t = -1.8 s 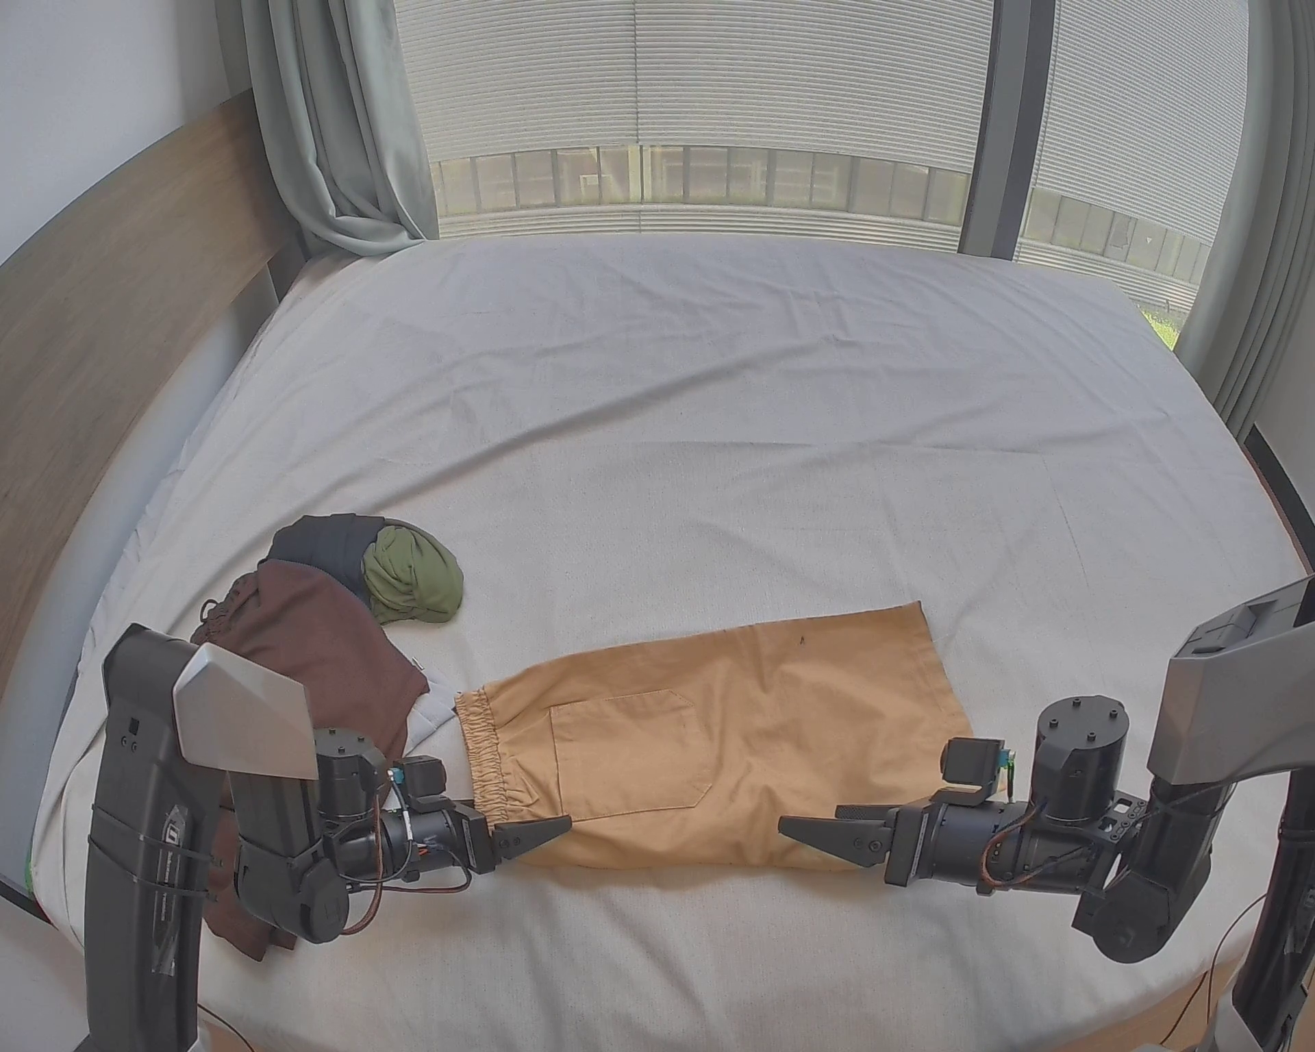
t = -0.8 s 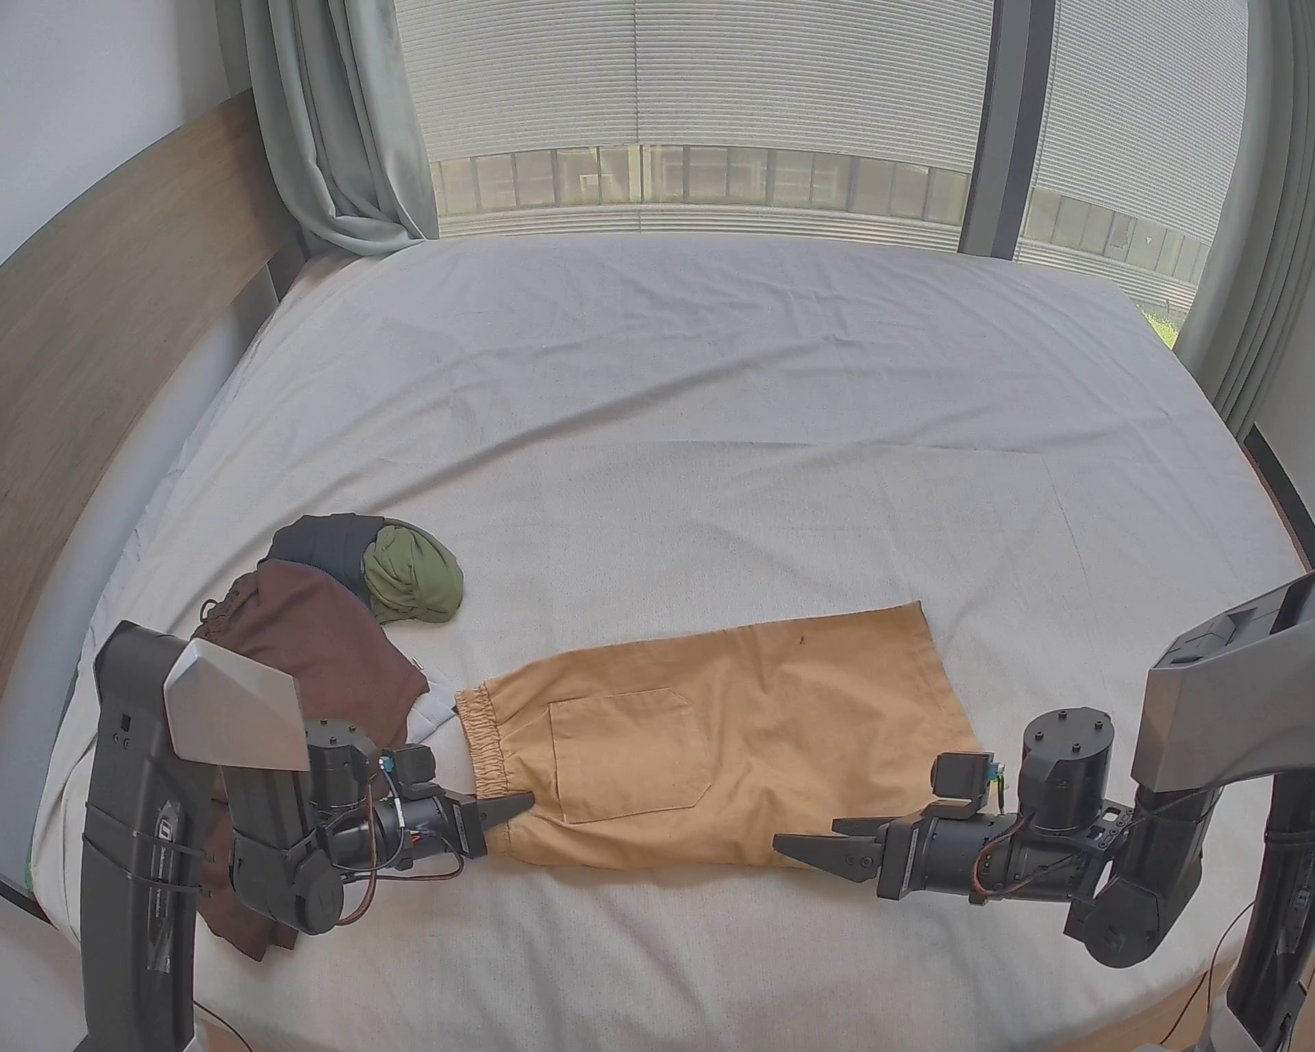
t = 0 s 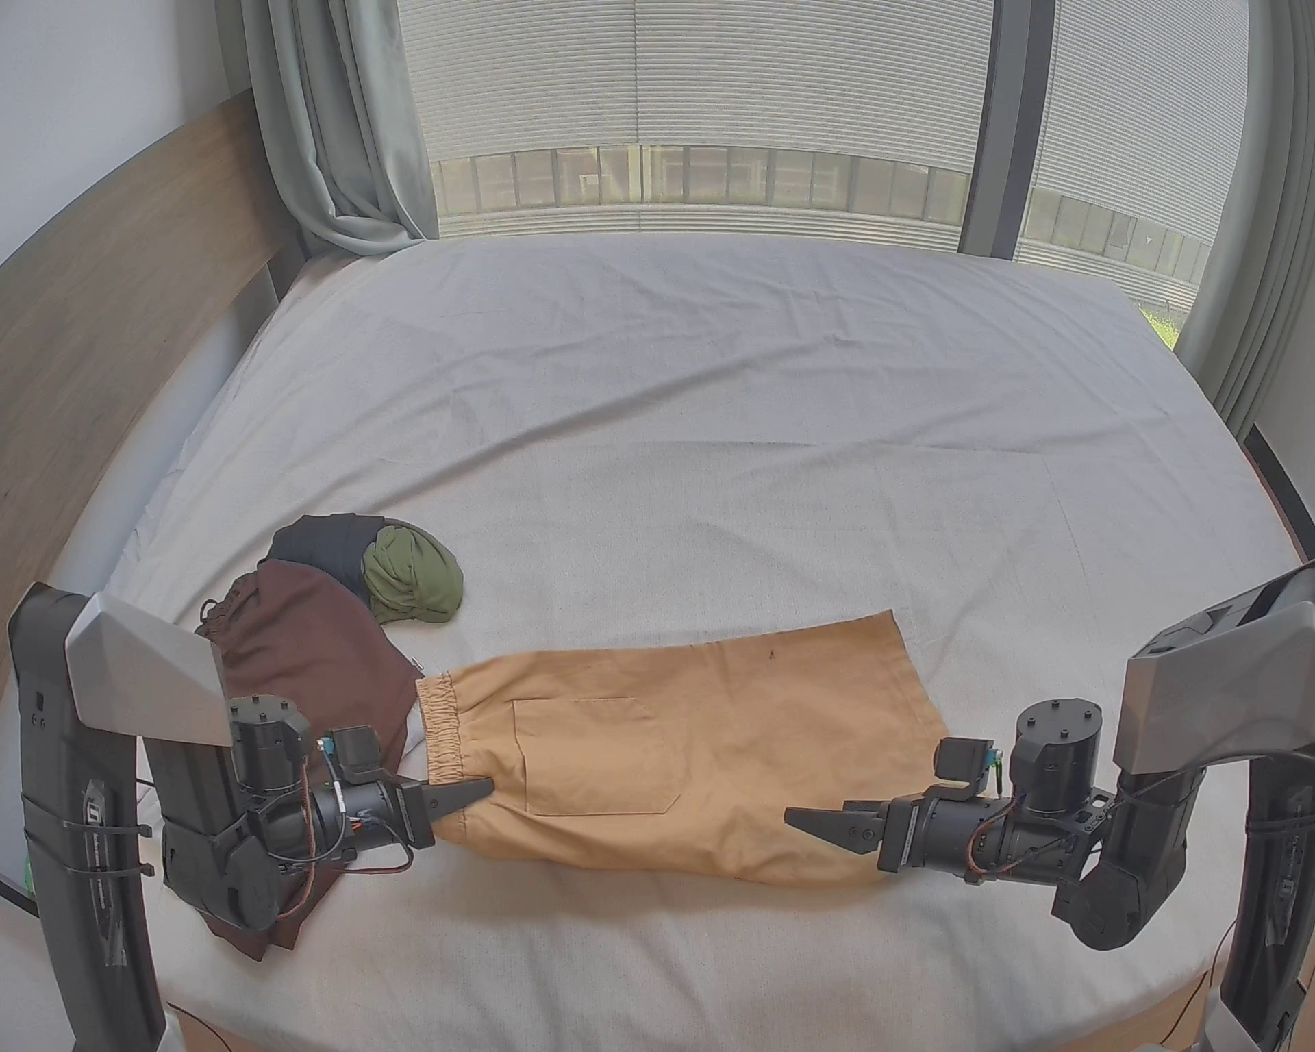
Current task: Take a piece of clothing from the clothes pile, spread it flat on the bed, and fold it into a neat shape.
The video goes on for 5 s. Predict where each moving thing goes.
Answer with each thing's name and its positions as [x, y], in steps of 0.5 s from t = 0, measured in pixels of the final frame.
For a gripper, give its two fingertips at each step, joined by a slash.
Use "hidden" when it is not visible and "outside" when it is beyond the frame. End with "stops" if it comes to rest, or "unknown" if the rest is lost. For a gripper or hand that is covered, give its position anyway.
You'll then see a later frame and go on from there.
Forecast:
tan shorts: [703, 752] [662, 762] [657, 768] [678, 770] [699, 765] [721, 761] [742, 763] [759, 766] [763, 775] stops
robot's left gripper: [477, 779]/[484, 781] [429, 766]/[435, 767] [432, 759]/[438, 760] [493, 744]/[500, 746] [574, 744]/[581, 745] [634, 737]/[642, 738] [698, 733]/[705, 734] [751, 754]/[759, 754] [752, 776]/[766, 776] [715, 758]/[770, 763] [671, 748]/[726, 755]
robot's right gripper: [790, 809]/[848, 800] [789, 812]/[847, 801] [788, 810]/[847, 798] [794, 798]/[852, 788] [810, 779]/[866, 772] [828, 757]/[883, 753] [870, 721]/[924, 721] [884, 703]/[937, 706] [884, 702]/[936, 705] [879, 712]/[932, 714] [875, 719]/[928, 721]

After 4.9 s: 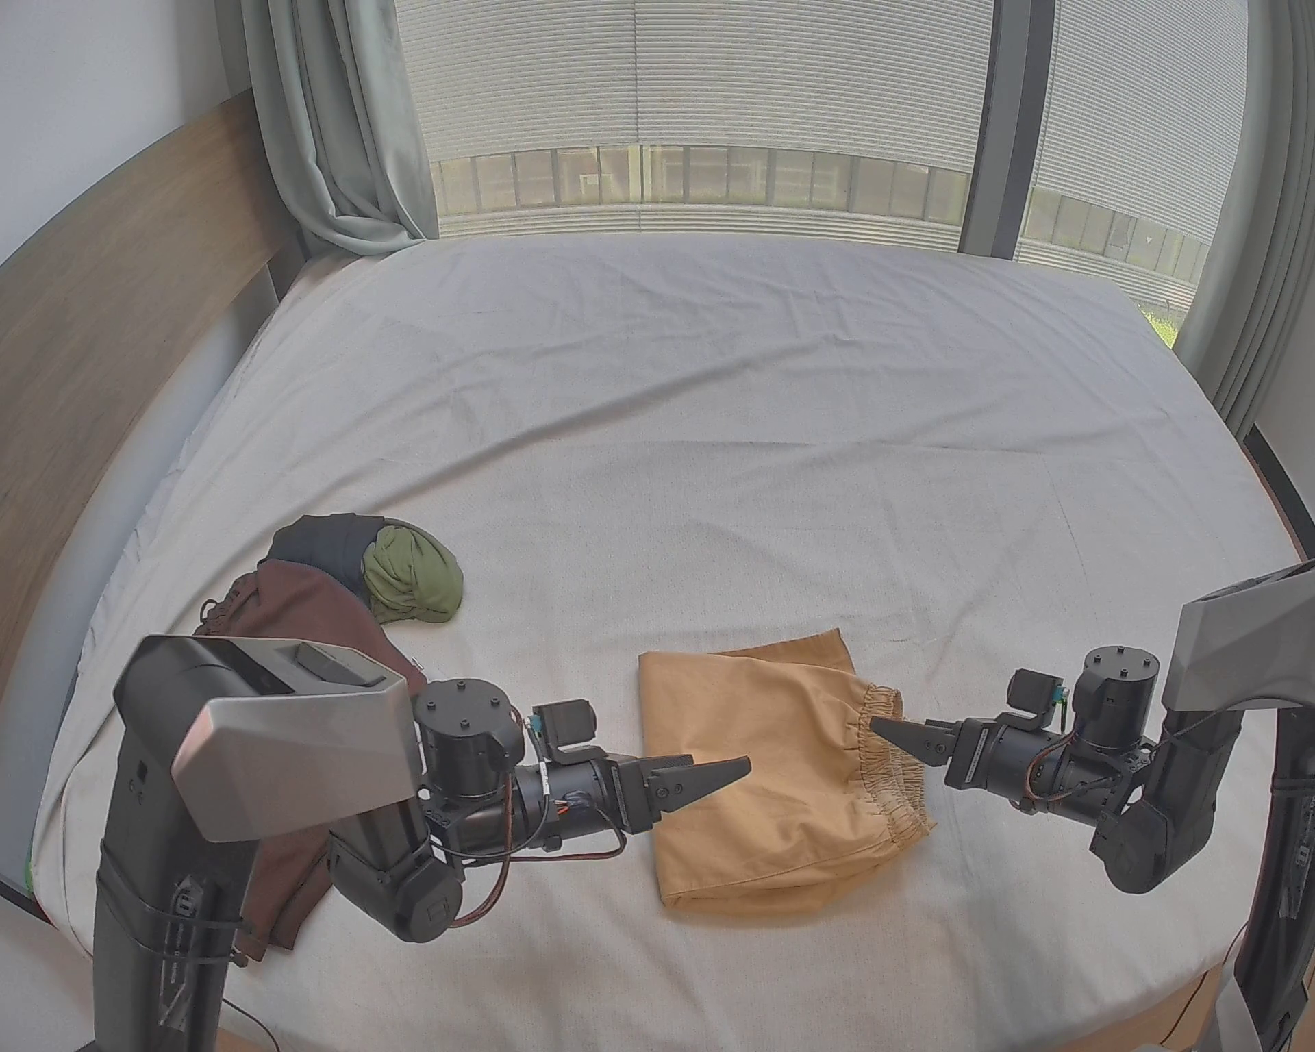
tan shorts: [770, 779] [770, 779] [770, 779] [771, 779] [772, 779] [773, 779] [773, 779] [776, 777] [768, 775] [763, 736] [755, 686]
robot's left gripper: [685, 754]/[740, 761] [569, 720]/[611, 732] [417, 681]/[457, 727] [383, 677]/[434, 753] [387, 689]/[436, 763] stops
robot's right gripper: [876, 718]/[929, 720] [872, 722]/[926, 724] [865, 734]/[920, 732] [873, 766]/[933, 756] [864, 806]/[925, 796] [841, 822]/[903, 813] [828, 831]/[890, 820] [854, 833]/[866, 831] [828, 825]/[842, 821] [811, 740]/[823, 734] [788, 653]/[800, 646]

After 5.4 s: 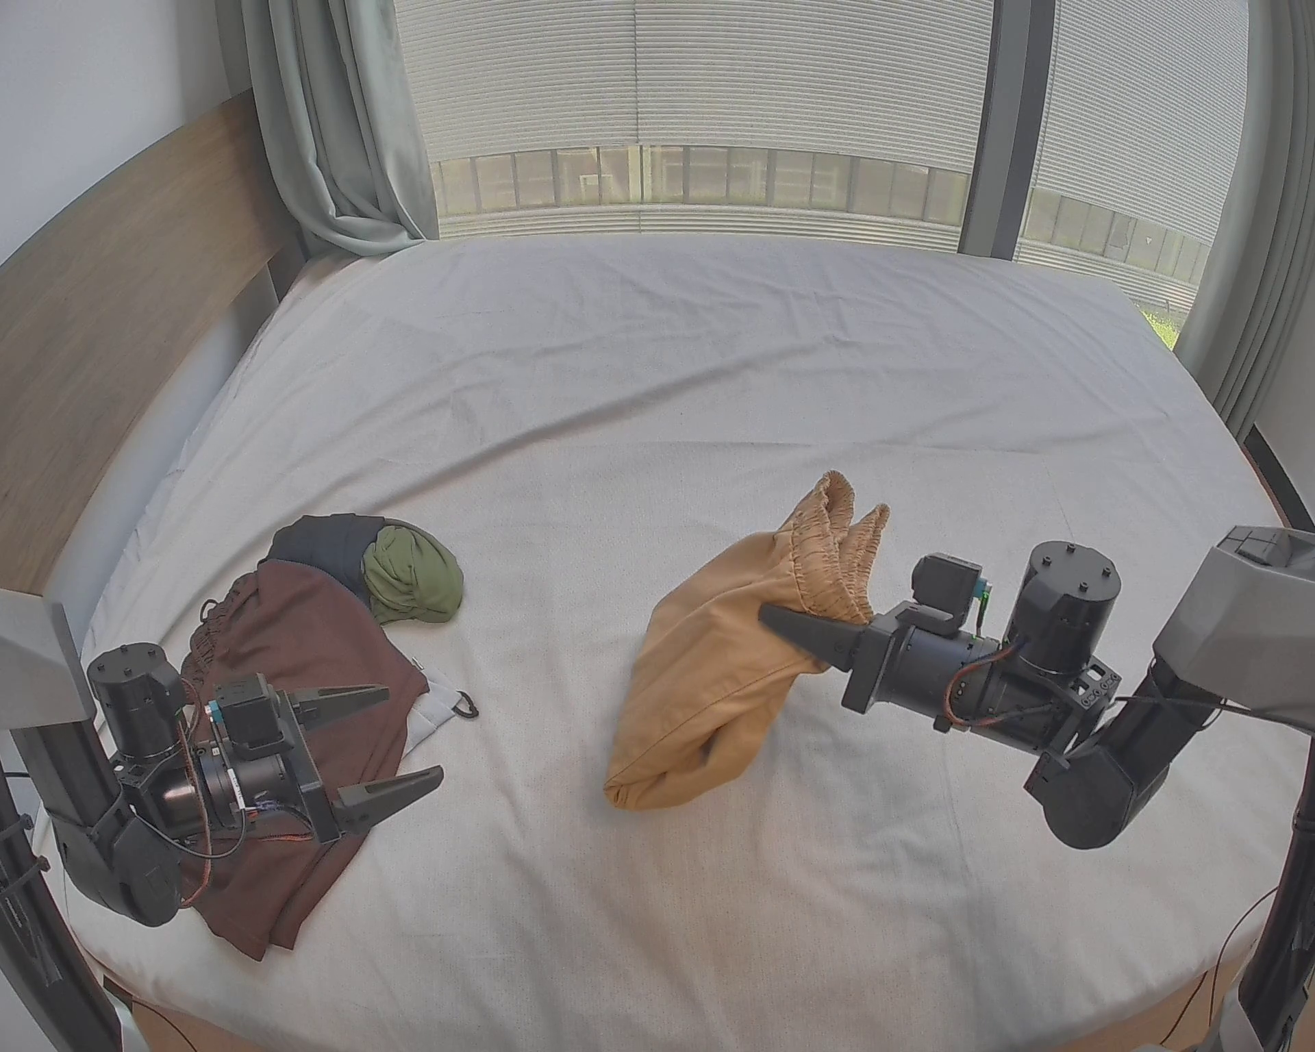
tan shorts: [734, 645] [716, 616] [699, 586] [682, 557] [676, 517] [685, 528] [699, 597] [710, 609] [721, 622] stops
robot's right gripper: [763, 599]/[775, 594] [739, 534]/[752, 532] [719, 508]/[732, 509] [711, 494]/[724, 495] [708, 446]/[721, 448] [721, 480]/[733, 483] [754, 594]/[767, 596] [767, 626]/[784, 628] [733, 725]/[795, 719] [671, 709]/[735, 694] [733, 648]/[792, 646]

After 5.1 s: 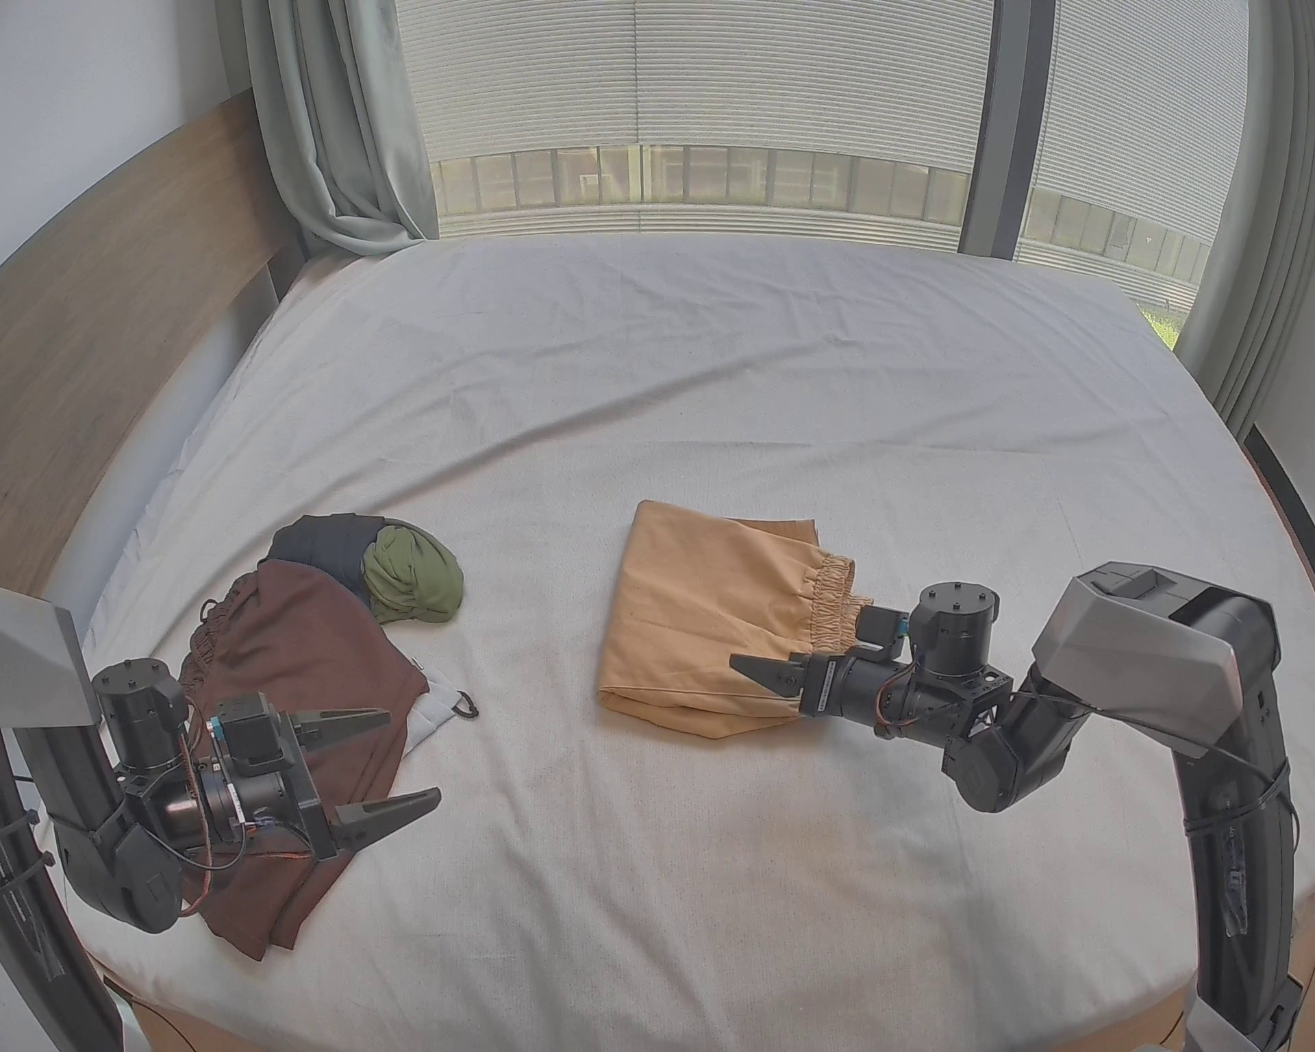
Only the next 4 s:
robot's left gripper: [387, 715]/[433, 792] [394, 716]/[440, 795] [476, 740]/[517, 846] [541, 830]/[564, 999] [365, 848]/[418, 1006] [202, 876]/[261, 1032] [95, 890]/[185, 958] [61, 880]/[154, 935] [76, 883]/[170, 942]
robot's right gripper: [739, 659]/[797, 658] [752, 655]/[811, 655] [826, 552]/[894, 545] [1000, 553]/[1073, 535] [1187, 611]/[1244, 577] [1225, 815]/[1283, 760] [1245, 868]/[1310, 827] stops

